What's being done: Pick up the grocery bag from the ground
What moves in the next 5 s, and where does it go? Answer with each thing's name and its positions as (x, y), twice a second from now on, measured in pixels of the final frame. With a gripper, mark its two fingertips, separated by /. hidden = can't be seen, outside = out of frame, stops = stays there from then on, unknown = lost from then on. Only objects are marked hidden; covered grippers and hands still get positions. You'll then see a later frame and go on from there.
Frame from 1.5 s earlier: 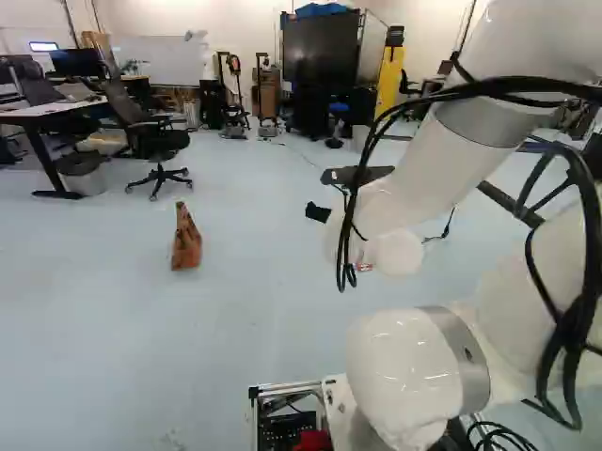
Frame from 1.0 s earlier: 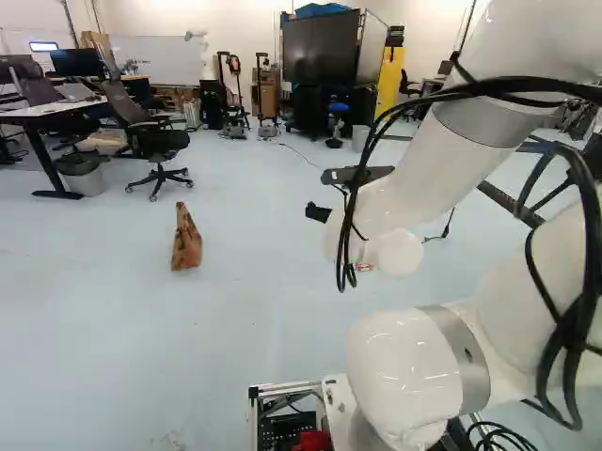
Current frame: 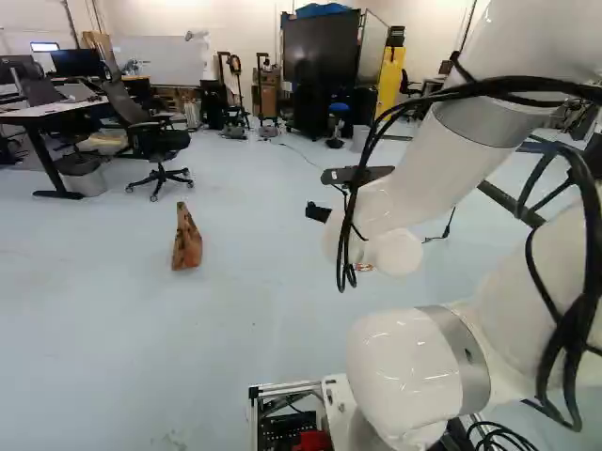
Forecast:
brown paper grocery bag: (186, 240) (207, 240) (228, 241) (247, 243) (258, 252) (267, 264) (275, 280) (283, 296) (290, 306) (297, 317) (297, 317)

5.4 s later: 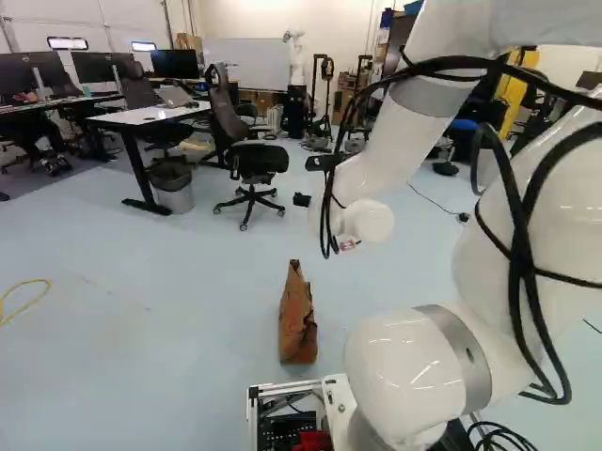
black two-finger gripper: (296, 198)/(357, 199) (288, 200)/(341, 200) (284, 210)/(334, 208) (287, 220)/(334, 217) (289, 233)/(334, 228) (291, 247)/(334, 241) (292, 260)/(334, 253) (293, 268)/(333, 262) (292, 275)/(332, 268) (292, 282)/(331, 274) (292, 287)/(330, 279)

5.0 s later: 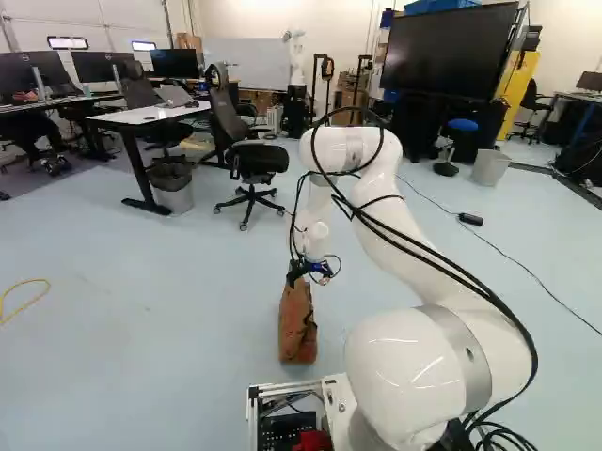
brown paper grocery bag: (297, 317) (297, 317) (297, 317) (297, 317) (298, 317) (303, 320) (305, 321) (305, 318) (306, 313) (307, 309) (307, 304)
black two-finger gripper: (292, 287)/(330, 279) (291, 292)/(329, 285) (291, 298)/(328, 290) (291, 303)/(327, 295) (292, 306)/(324, 300) (301, 307)/(314, 304) (305, 306)/(309, 304) (305, 303)/(310, 301) (306, 298)/(311, 296) (307, 293)/(311, 291) (307, 288)/(312, 286)

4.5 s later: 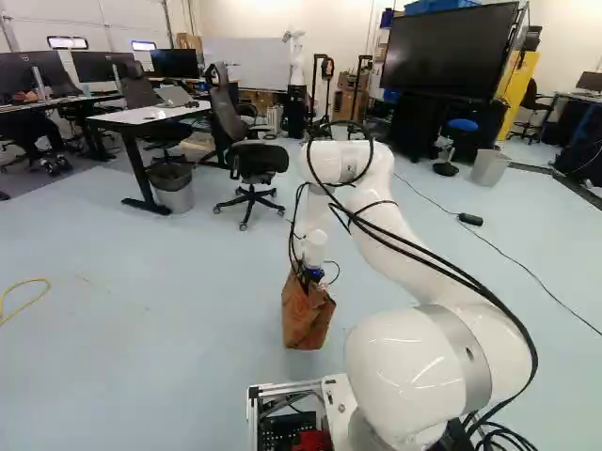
brown paper grocery bag: (307, 309) (307, 304) (307, 298) (308, 293) (309, 287) (310, 281) (311, 276) (312, 271) (314, 268) (315, 265) (316, 256)
black two-finger gripper: (307, 293)/(311, 291) (307, 288)/(312, 286) (307, 282)/(312, 280) (308, 277)/(313, 275) (309, 272)/(314, 271) (310, 267)/(315, 265) (311, 262)/(316, 260) (312, 257)/(317, 256) (313, 254)/(318, 252) (314, 250)/(318, 249) (315, 243)/(320, 241)

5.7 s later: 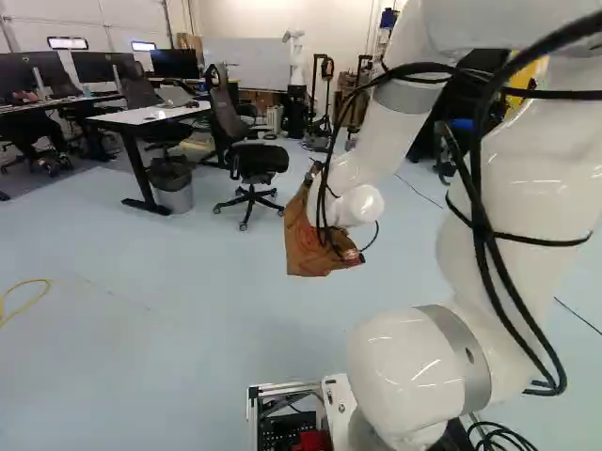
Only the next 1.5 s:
brown paper grocery bag: (321, 228) (325, 208) (327, 203) (328, 197)
black two-finger gripper: (323, 222)/(327, 221) (332, 210)/(337, 210) (337, 209)/(341, 209) (341, 207)/(346, 207)

